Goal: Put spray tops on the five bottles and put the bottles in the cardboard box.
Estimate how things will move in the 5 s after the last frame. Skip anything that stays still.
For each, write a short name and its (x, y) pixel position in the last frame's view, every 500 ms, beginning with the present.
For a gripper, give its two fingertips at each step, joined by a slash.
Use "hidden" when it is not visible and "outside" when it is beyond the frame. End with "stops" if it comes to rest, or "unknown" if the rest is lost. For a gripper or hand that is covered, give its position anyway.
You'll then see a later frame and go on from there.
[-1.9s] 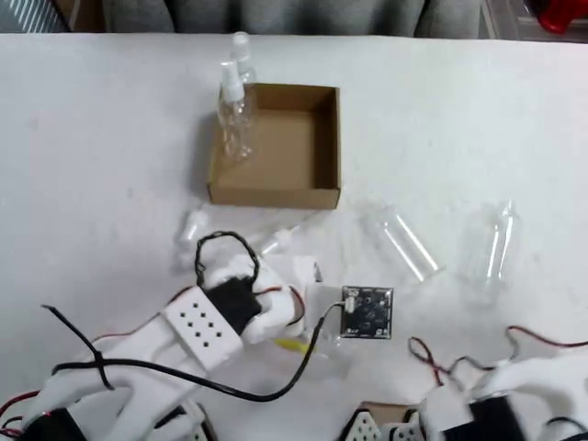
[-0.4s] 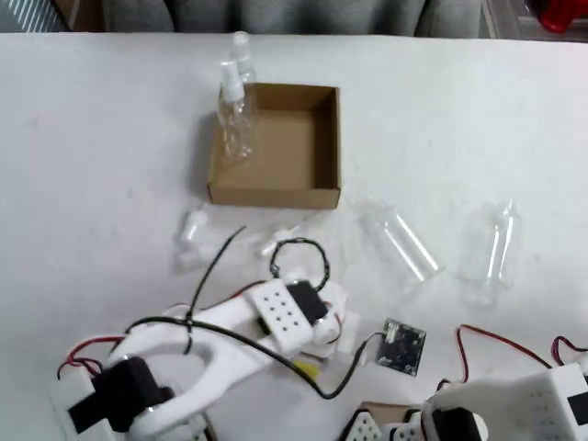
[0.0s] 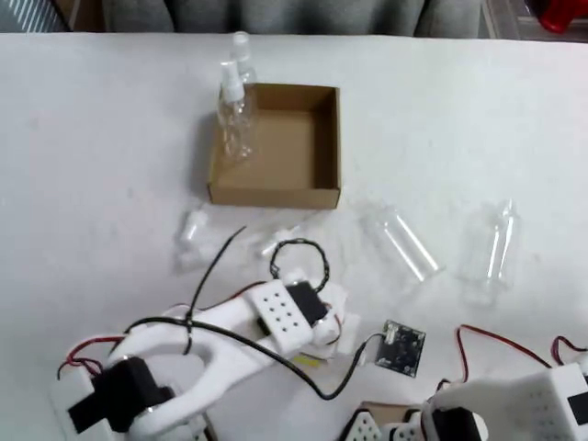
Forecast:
clear plastic bottle: (312, 345) (315, 342) (266, 260) (182, 247) (122, 238) (89, 237) (77, 236) (72, 231) stops
left gripper: (316, 328)/(309, 364) (319, 324)/(311, 361) (253, 246)/(281, 277) (170, 237)/(207, 256) (107, 233)/(147, 232) (68, 232)/(108, 219) (55, 233)/(93, 215) (50, 230)/(84, 209) stops
right gripper: outside outside outside (498, 281)/(515, 287) (402, 274)/(417, 269) (331, 268)/(343, 248) (298, 264)/(306, 237) (277, 259)/(279, 231) (285, 257)/(283, 229) (280, 250)/(278, 230) (303, 257)/(302, 241)

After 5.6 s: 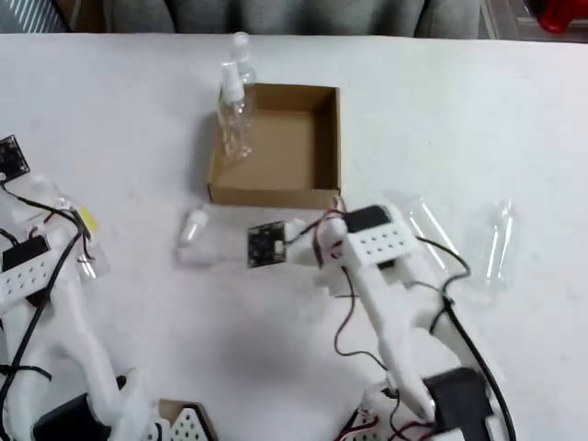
clear plastic bottle: (72, 231) (77, 227) (112, 204) (156, 192) (174, 196) (180, 198) (183, 197) stops
white spray top: hidden (354, 230) (367, 213) (352, 161) (299, 87) (235, 57) (188, 69) (198, 46) (211, 32) (209, 33) (206, 36)
clear plastic bottle: (422, 233) (413, 237) (402, 244) (399, 246) hidden hidden (399, 246) hidden hidden hidden (399, 246)
left gripper: (50, 230)/(84, 208) (52, 223)/(92, 204) (89, 196)/(137, 187) (135, 180)/(186, 181) (153, 184)/(202, 187) (159, 186)/(205, 189) (163, 185)/(208, 188) stops
right gripper: (331, 266)/(331, 254) (345, 250)/(360, 239) (352, 213)/(380, 207) (329, 159)/(370, 146) (274, 89)/(321, 72) (209, 61)/(253, 41) (164, 73)/(203, 58) (175, 49)/(211, 47) (189, 34)/(223, 39) (188, 33)/(221, 42) (185, 36)/(217, 46)

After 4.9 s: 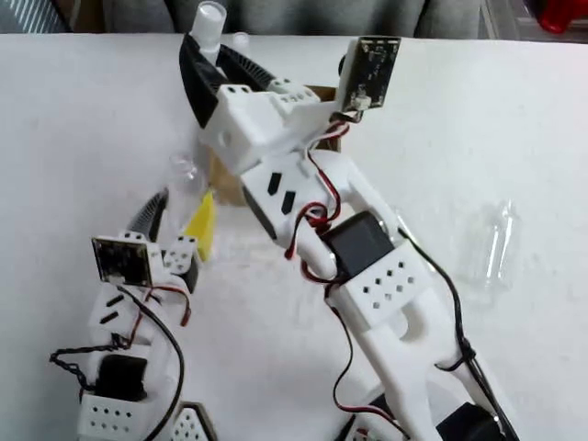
clear plastic bottle: (186, 200) (186, 200) (186, 200) (186, 200) (185, 201) (185, 201) (185, 201) (185, 201) (181, 200) (173, 198) (162, 192)
white spray top: (208, 33) (198, 46) (188, 59) (180, 74) (180, 97) (179, 120) (179, 138) (180, 141) (173, 143) (162, 144) (143, 136)
left gripper: (166, 188)/(211, 190) (166, 188)/(211, 190) (166, 188)/(211, 190) (166, 188)/(211, 190) (166, 188)/(211, 190) (166, 188)/(211, 190) (166, 188)/(211, 190) (166, 188)/(211, 190) (162, 189)/(206, 190) (154, 189)/(198, 188) (140, 184)/(185, 182)
right gripper: (187, 33)/(219, 44) (178, 46)/(210, 56) (170, 59)/(202, 68) (162, 73)/(193, 79) (154, 88)/(186, 87) (146, 103)/(179, 96) (149, 125)/(183, 113) (198, 187)/(223, 177) (226, 233)/(244, 225) (240, 263)/(254, 256) (205, 276)/(213, 270)

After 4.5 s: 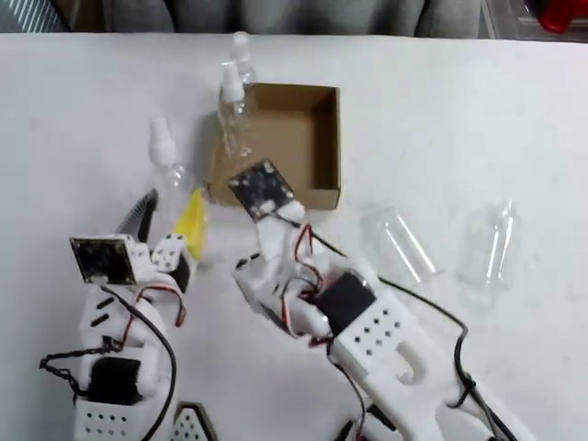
clear plastic bottle: (173, 198) (162, 192) (166, 175) (189, 198) (189, 207) (191, 208) (192, 208) (192, 208) (195, 216) (208, 197) (226, 155)
white spray top: (162, 144) (143, 136) (147, 118) (176, 138) (176, 148) (179, 148) (180, 148) (179, 147) (183, 157) (171, 156) (145, 142)
left gripper: (154, 189)/(198, 188) (140, 184)/(185, 182) (147, 172)/(190, 168) (170, 189)/(214, 189) (171, 197)/(214, 198) (172, 197)/(215, 198) (173, 197)/(216, 198) (173, 197)/(216, 198) (177, 205)/(221, 208) (180, 206)/(213, 211) (181, 201)/(195, 206)
right gripper: (240, 263)/(254, 256) (205, 276)/(213, 270) (185, 278)/(191, 272) (189, 285)/(197, 276) (190, 293)/(198, 282) (197, 283)/(205, 273) (207, 261)/(214, 253) (206, 264)/(214, 249) (204, 273)/(212, 257) (211, 264)/(219, 254) (224, 247)/(231, 243)

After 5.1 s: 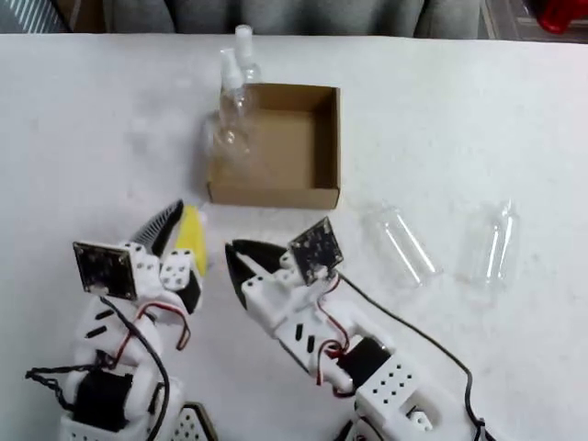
clear plastic bottle: (230, 147) (247, 159) (264, 171) stops
left gripper: (181, 200)/(191, 205) (159, 206)/(168, 209) (137, 212)/(145, 212) (113, 206)/(122, 204) (89, 199)/(99, 196) (55, 192)/(66, 186) (60, 187)/(71, 181) (69, 185)/(80, 180) (76, 185)/(87, 181) (84, 185)/(95, 181) (86, 185)/(97, 181)
right gripper: (226, 243)/(233, 241) (255, 232)/(263, 229) (284, 220)/(292, 218) (311, 212)/(321, 209) (338, 204)/(349, 201) (396, 196)/(408, 195) (390, 185)/(406, 184) (358, 181)/(369, 173) (324, 178)/(329, 162) (290, 175)/(288, 152) (282, 174)/(280, 149)

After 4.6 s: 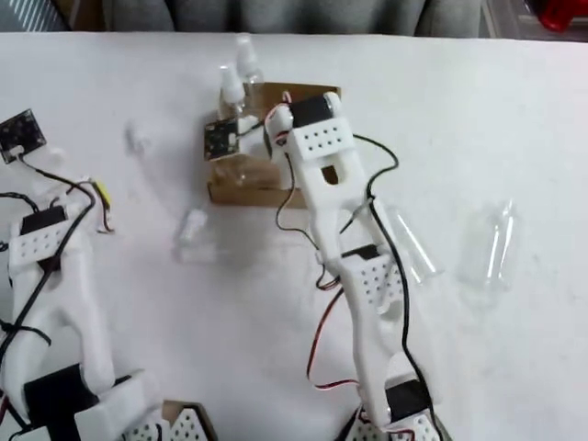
clear plastic bottle: (262, 172) (262, 171) (261, 171) (261, 171) (261, 172) (261, 174) (261, 175) (262, 175) (263, 177) (267, 181) (269, 185)
right gripper: (283, 175)/(280, 150) (282, 173)/(280, 149) (280, 172)/(280, 148) (283, 172)/(285, 149) (301, 176)/(308, 156) (318, 181)/(331, 163) (327, 183)/(343, 168) (321, 182)/(340, 168) (319, 183)/(339, 170) (323, 184)/(342, 173) (326, 186)/(344, 175)

